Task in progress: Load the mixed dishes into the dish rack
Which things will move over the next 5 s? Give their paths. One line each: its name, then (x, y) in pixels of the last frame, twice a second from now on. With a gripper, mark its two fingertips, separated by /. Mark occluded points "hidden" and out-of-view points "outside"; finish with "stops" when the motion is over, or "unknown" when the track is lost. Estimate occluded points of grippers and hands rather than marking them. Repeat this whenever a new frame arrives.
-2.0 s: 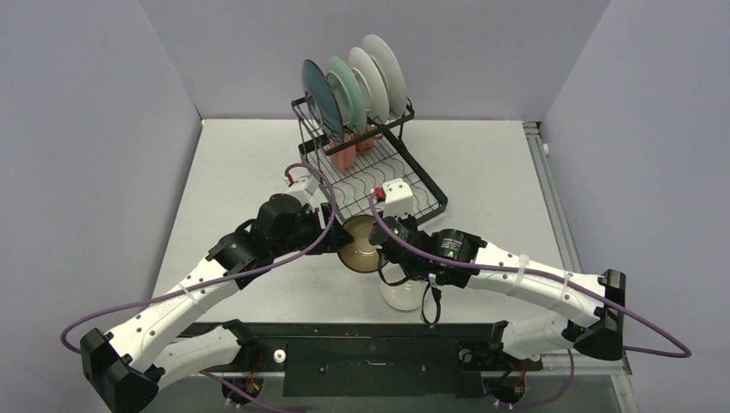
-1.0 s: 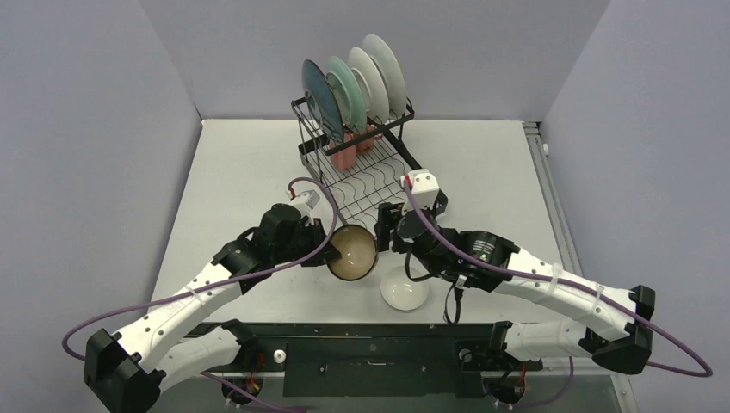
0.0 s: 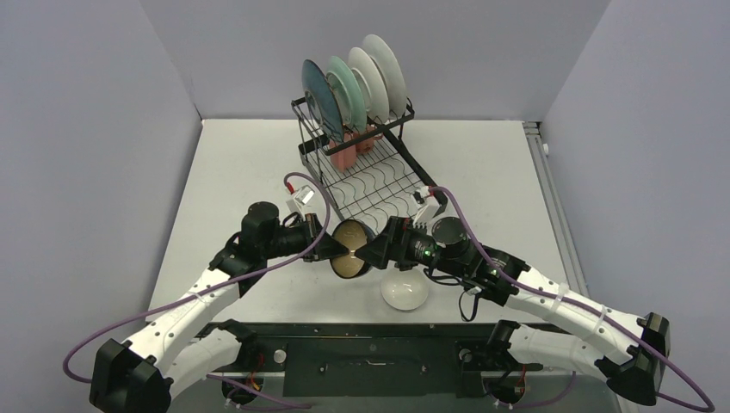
blue bowl with tan interior: (351, 250) (351, 250) (350, 250) (350, 250) (351, 250) (353, 245) (365, 231) (383, 215) (392, 197) (401, 197) (409, 196)
robot's left gripper: (348, 248)/(348, 248) (347, 249)/(348, 249) (346, 250)/(346, 250) (346, 250)/(346, 250) (345, 253)/(346, 253) (347, 252)/(348, 252) (352, 237)/(360, 234) (351, 217)/(364, 212) (344, 222)/(358, 217) (331, 230)/(345, 230) (325, 242)/(340, 244)
robot's right gripper: (357, 251)/(375, 252) (356, 252)/(372, 253) (351, 254)/(368, 256) (349, 254)/(366, 257) (349, 254)/(365, 257) (350, 250)/(367, 255) (363, 231)/(379, 237) (381, 213)/(397, 221) (387, 194)/(405, 200) (392, 198)/(412, 197) (400, 197)/(420, 193)

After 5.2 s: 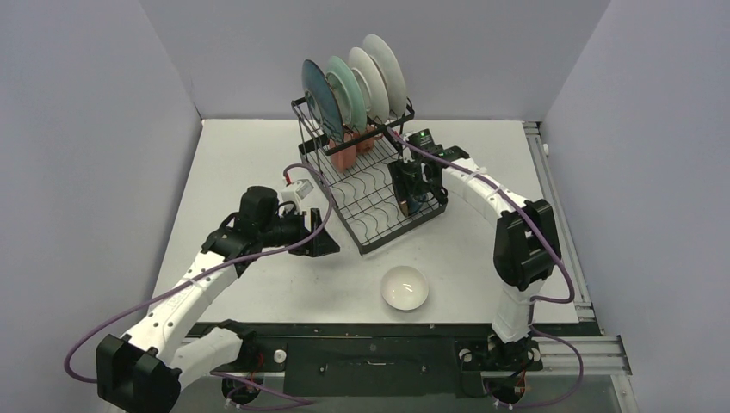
robot's left gripper: (324, 244)/(338, 247) (323, 244)/(338, 246) (322, 244)/(337, 246) (322, 243)/(336, 246) (321, 243)/(337, 246) (320, 243)/(337, 246) (317, 242)/(338, 246) (315, 241)/(338, 247) (336, 264)/(361, 273) (350, 281)/(378, 287) (367, 283)/(394, 287)
robot's right gripper: (400, 197)/(420, 191) (402, 194)/(420, 185) (406, 189)/(424, 179) (401, 192)/(419, 182) (402, 195)/(418, 187) (405, 190)/(426, 181) (406, 177)/(432, 169) (423, 188)/(452, 186) (434, 206)/(466, 209) (432, 237)/(461, 241) (433, 247)/(461, 251)

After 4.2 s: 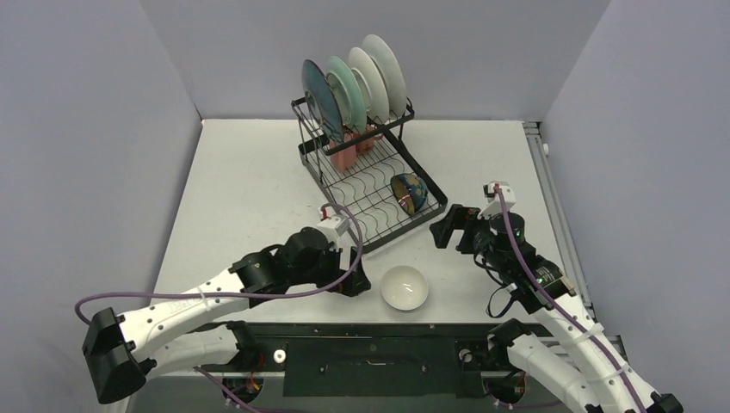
white bowl: (405, 287) (405, 287) (405, 287) (400, 292) (389, 284) (372, 269) (365, 265) (361, 264) (360, 266) (360, 266) (366, 254)
robot's left gripper: (343, 276)/(370, 283) (358, 283)/(386, 288) (373, 286)/(391, 288) (385, 290)/(385, 290) (374, 285)/(374, 285) (358, 267)/(358, 267) (351, 265)/(351, 265) (350, 262)/(350, 262) (350, 265)/(350, 265) (349, 265)/(353, 264) (343, 261)/(354, 259)
robot's right gripper: (432, 225)/(462, 228) (431, 246)/(460, 250) (434, 247)/(461, 253) (435, 249)/(461, 256) (426, 249)/(449, 257) (394, 256)/(411, 262) (374, 261)/(389, 267) (368, 262)/(383, 268) (369, 263)/(378, 269) (368, 263)/(378, 269) (372, 250)/(384, 258)

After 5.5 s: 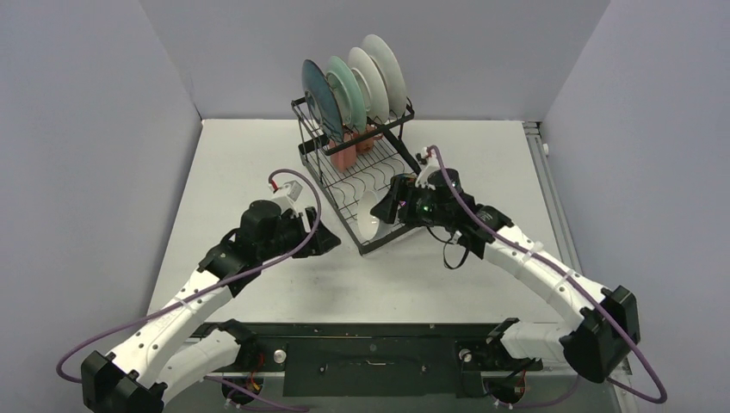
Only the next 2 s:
white bowl: (373, 216) (390, 212) stops
robot's left gripper: (323, 241)/(338, 239) (312, 251)/(329, 252) stops

